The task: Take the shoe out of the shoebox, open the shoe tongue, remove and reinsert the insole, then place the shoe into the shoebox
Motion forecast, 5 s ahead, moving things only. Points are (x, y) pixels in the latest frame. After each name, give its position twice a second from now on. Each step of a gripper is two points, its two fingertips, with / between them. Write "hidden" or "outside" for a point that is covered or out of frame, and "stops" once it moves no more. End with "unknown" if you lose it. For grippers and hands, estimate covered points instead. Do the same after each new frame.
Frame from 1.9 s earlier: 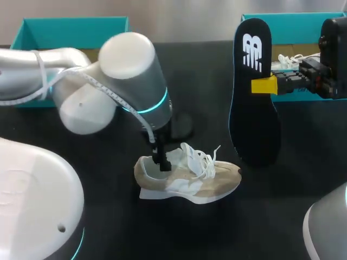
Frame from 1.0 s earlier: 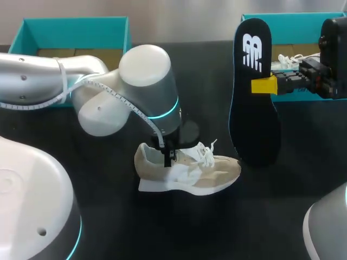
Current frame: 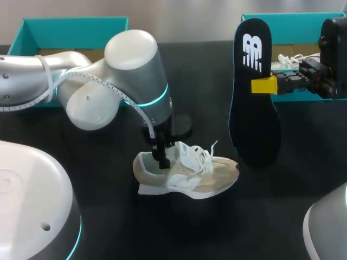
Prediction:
beige and white sneaker: (185, 174) (185, 174) (185, 174) (174, 176) (159, 177) (157, 180) (162, 186) (168, 193) stops
robot's left gripper: (167, 150)/(167, 171) (167, 159)/(167, 163) (169, 158)/(169, 159) (167, 153)/(165, 154) (162, 152)/(161, 153) (156, 159)/(154, 159) (169, 170)/(167, 171) (181, 175)/(179, 176) (194, 172)/(182, 175) (197, 147)/(169, 158) (185, 105)/(160, 124)

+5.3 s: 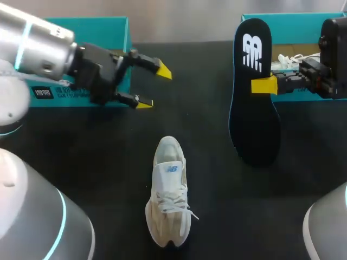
black and blue insole: (254, 95) (254, 95) (250, 82) (241, 64) (232, 54) (224, 45) (208, 41) (194, 45) (190, 51) (186, 61) (185, 65)
robot's left gripper: (171, 83)/(154, 108) (150, 63)/(150, 93) (144, 63)/(153, 92) (150, 66)/(154, 93) (150, 65)/(154, 92) (150, 65)/(154, 92) (150, 60)/(154, 87) (158, 57)/(161, 83) (163, 55)/(167, 81) (170, 53)/(172, 77) (179, 54)/(180, 71)
robot's right gripper: (250, 90)/(250, 89) (250, 90)/(250, 89) (247, 75)/(247, 75) (234, 52)/(234, 52) (232, 36)/(232, 36) (215, 29)/(215, 30) (201, 24)/(201, 25) (191, 29)/(191, 30) (185, 37)/(185, 38) (182, 47)/(182, 48) (182, 47)/(182, 48)

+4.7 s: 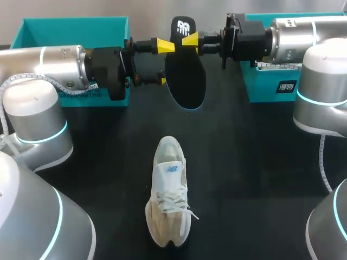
black and blue insole: (185, 65) (185, 65) (185, 64) (185, 62) (174, 69) (155, 79) (142, 83) (141, 81) (136, 75) (132, 72) (139, 77)
robot's left gripper: (173, 53)/(175, 77) (181, 55)/(182, 69) (184, 58)/(184, 63) (186, 60)/(186, 62) (177, 62)/(177, 64) (153, 79)/(153, 81) (142, 83)/(142, 86) (145, 84)/(145, 87) (134, 82)/(134, 85) (133, 81)/(133, 83) (139, 81)/(139, 81)
robot's right gripper: (182, 47)/(182, 48) (182, 47)/(182, 48) (182, 47)/(182, 48) (182, 47)/(182, 48) (186, 38)/(186, 56) (198, 37)/(198, 66) stops

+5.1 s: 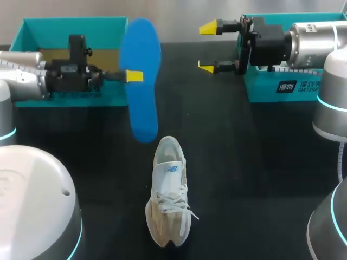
black and blue insole: (141, 78) (151, 88) (152, 92) (154, 95) stops
robot's left gripper: (142, 80)/(142, 80) (151, 85)/(151, 84) (153, 89)/(153, 87) (154, 89)/(155, 88) stops
robot's right gripper: (199, 37)/(198, 66) (199, 37)/(198, 66) (199, 37)/(198, 66) (195, 49)/(198, 76) (184, 46)/(196, 71) (175, 37)/(196, 61) (156, 45)/(184, 61) (144, 52)/(179, 60) (130, 61)/(166, 63) (121, 67)/(158, 64) (124, 61)/(161, 63)

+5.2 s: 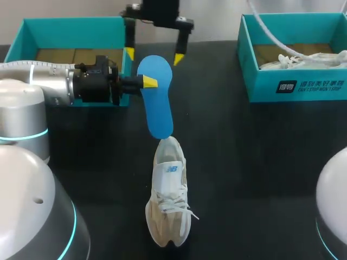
black and blue insole: (156, 95) (156, 95) (156, 95) (156, 95) (156, 95) (154, 91) (144, 76) (138, 67) (135, 67) (131, 68) (129, 70)
robot's left gripper: (157, 89)/(157, 88) (157, 89)/(157, 88) (157, 89)/(157, 88) (157, 89)/(157, 88) (157, 89)/(157, 88) (156, 87)/(156, 86) (145, 74)/(145, 73) (140, 73)/(140, 73) (137, 71)/(138, 73) (132, 72)/(132, 74) (131, 71)/(131, 73)
robot's right gripper: (135, 63)/(171, 67) (156, 64)/(188, 76) (164, 71)/(190, 88) (170, 73)/(187, 94) (173, 76)/(183, 99) (175, 79)/(182, 102) stops

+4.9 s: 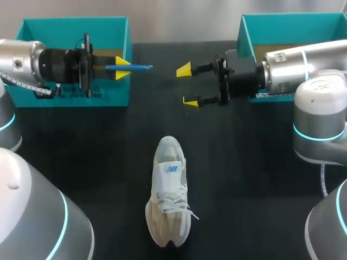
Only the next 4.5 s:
black and blue insole: (128, 68) (131, 78) (136, 83) (138, 86) (141, 88) (149, 83) (153, 82) stops
robot's left gripper: (132, 72)/(132, 74) (133, 77)/(133, 79) (137, 81)/(137, 83) (138, 85)/(138, 87) (141, 87)/(141, 89) (149, 83)/(149, 85) (153, 81)/(153, 83) stops
robot's right gripper: (177, 79)/(183, 102) (177, 79)/(183, 102) (177, 79)/(183, 102) (169, 87)/(172, 108) (162, 86)/(166, 106) (156, 89)/(160, 109) (151, 89)/(155, 104) (150, 92)/(152, 100) (148, 92)/(150, 97) (149, 92)/(150, 95)

